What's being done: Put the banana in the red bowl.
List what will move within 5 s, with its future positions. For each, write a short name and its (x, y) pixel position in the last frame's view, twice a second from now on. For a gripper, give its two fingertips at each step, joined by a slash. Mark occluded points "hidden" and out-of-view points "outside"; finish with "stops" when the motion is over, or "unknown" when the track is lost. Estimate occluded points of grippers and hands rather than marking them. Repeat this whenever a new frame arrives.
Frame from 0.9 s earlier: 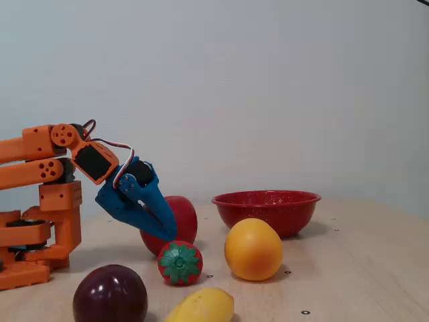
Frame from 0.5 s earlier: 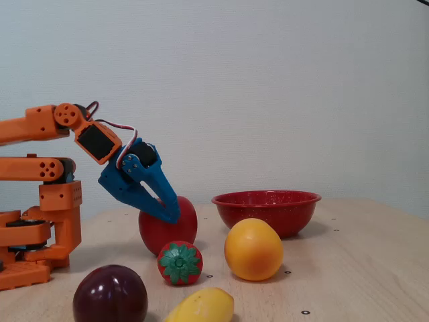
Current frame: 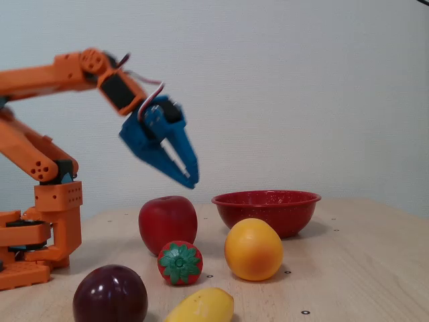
yellow banana: (200, 314) (200, 314) (200, 314) (200, 314) (200, 314) (184, 314) (211, 305) (275, 148) (290, 52) (265, 100) (268, 167)
blue two-finger gripper: (192, 188)/(197, 182) (217, 171)/(224, 165) (167, 213)/(199, 204) (114, 279)/(198, 261) (110, 317)/(225, 308) (121, 321)/(226, 321) (163, 315)/(242, 301) (222, 204)/(282, 184) (257, 108)/(294, 83) (235, 125)/(257, 106) (232, 182)/(259, 171)

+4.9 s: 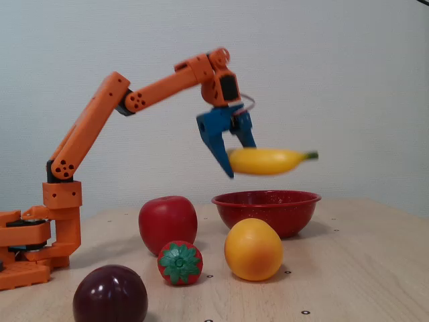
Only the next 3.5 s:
yellow banana: (267, 162) (269, 190) stops
blue two-finger gripper: (232, 177)/(259, 166) (231, 203)/(259, 192) (239, 177)/(261, 167) (241, 142)/(254, 134) (216, 131)/(221, 125) (182, 171)/(187, 165) (174, 201)/(179, 196) (166, 230)/(171, 226)

